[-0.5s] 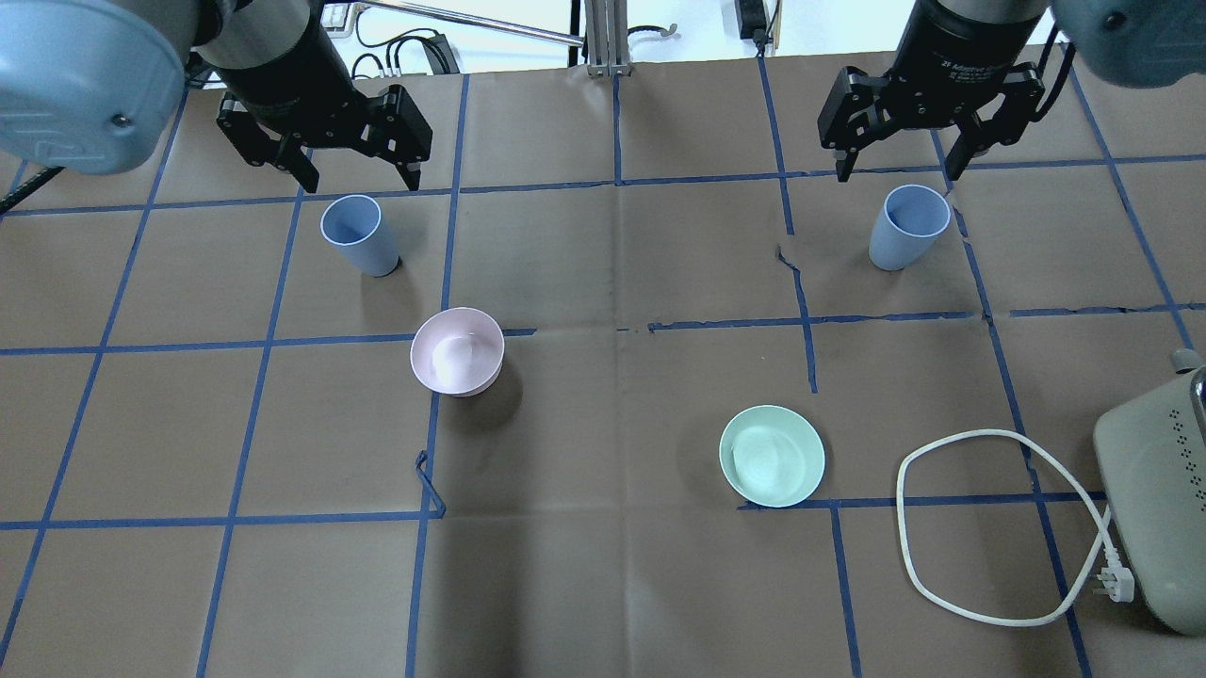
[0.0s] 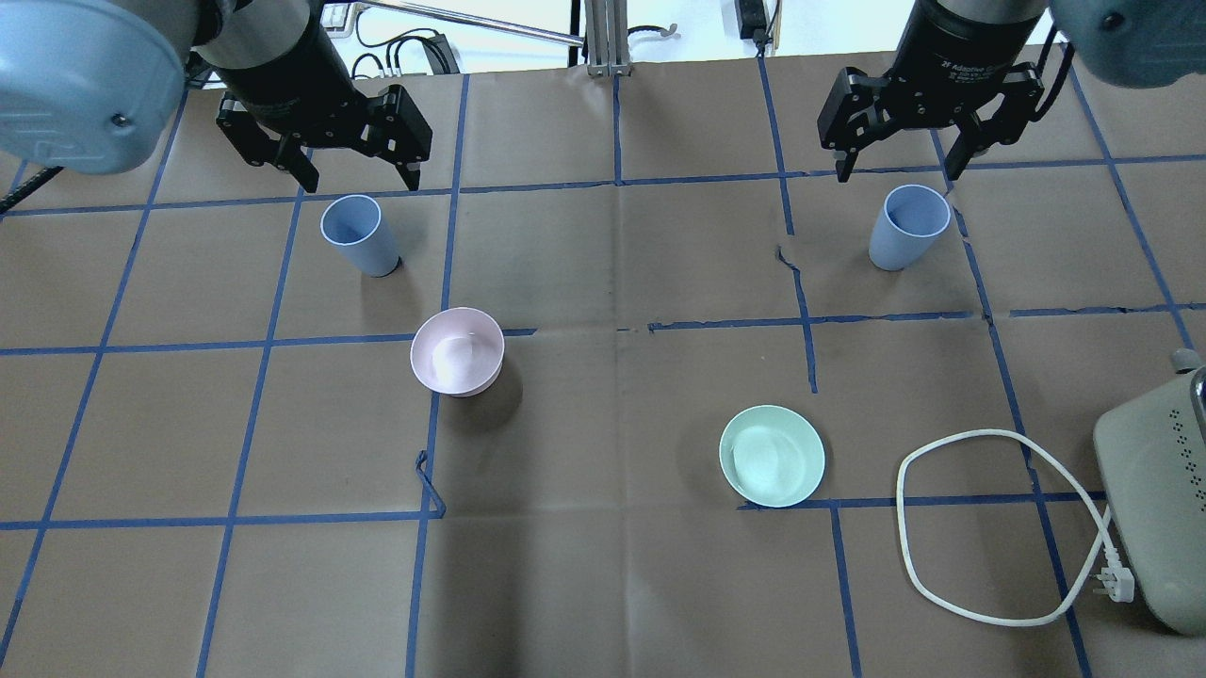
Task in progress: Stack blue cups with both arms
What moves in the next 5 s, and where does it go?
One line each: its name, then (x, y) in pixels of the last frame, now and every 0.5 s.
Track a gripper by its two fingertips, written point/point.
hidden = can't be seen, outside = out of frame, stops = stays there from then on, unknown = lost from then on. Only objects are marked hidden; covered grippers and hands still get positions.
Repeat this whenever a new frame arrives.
blue cup: (362, 235) (362, 235) (362, 235) (362, 235) (362, 235) (362, 235) (363, 234) (395, 230) (482, 224) (569, 218) (618, 222)
blue cup: (908, 226) (908, 226) (908, 226) (908, 226) (908, 226) (908, 226) (908, 226) (915, 223) (934, 213) (954, 204) (963, 200)
robot's left gripper: (320, 186)/(413, 182) (320, 185)/(413, 182) (313, 184)/(404, 180) (309, 178)/(389, 173) (347, 188)/(416, 185) (355, 219)/(419, 218) (371, 231)/(409, 231) (392, 215)/(395, 215) (497, 184)/(500, 183) (612, 193)/(615, 193) (627, 218)/(645, 215)
robot's right gripper: (844, 175)/(943, 174) (865, 167)/(961, 162) (949, 154)/(1035, 144) (984, 165)/(1062, 155) (949, 193)/(1021, 187) (928, 221)/(996, 219) (927, 223)/(969, 222) (936, 210)/(939, 210) (972, 191)/(975, 191) (1001, 191)/(1004, 191) (1001, 193)/(1005, 193)

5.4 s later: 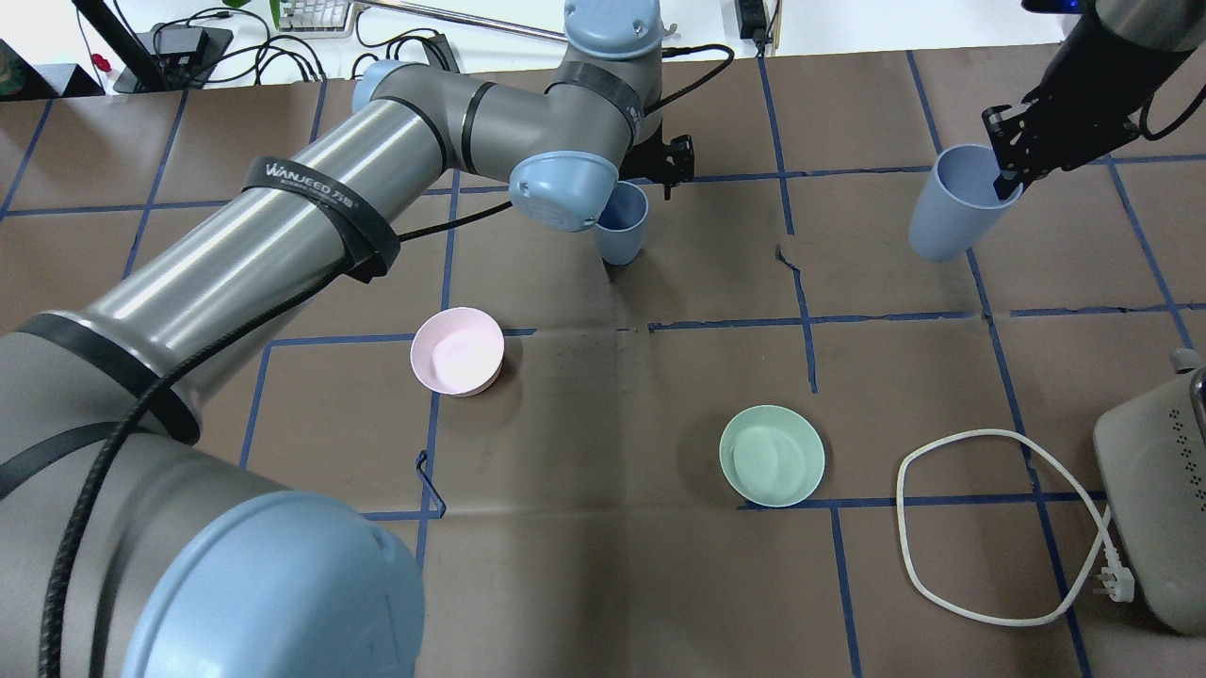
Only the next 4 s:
blue cup: (961, 200) (865, 178) (769, 156) (673, 133) (632, 151) (614, 174) (615, 190) stops
robot's left gripper: (598, 200)/(661, 190) (511, 165)/(590, 158) (372, 167)/(464, 165) (310, 209)/(405, 204) (289, 214)/(387, 208) stops
robot's right gripper: (999, 193)/(1003, 193) (974, 180)/(977, 180) (857, 144)/(861, 144) (710, 122)/(714, 123) (649, 146)/(652, 147) (645, 173)/(648, 173) (639, 182)/(649, 185) (625, 139)/(681, 153) (701, 128)/(787, 141)

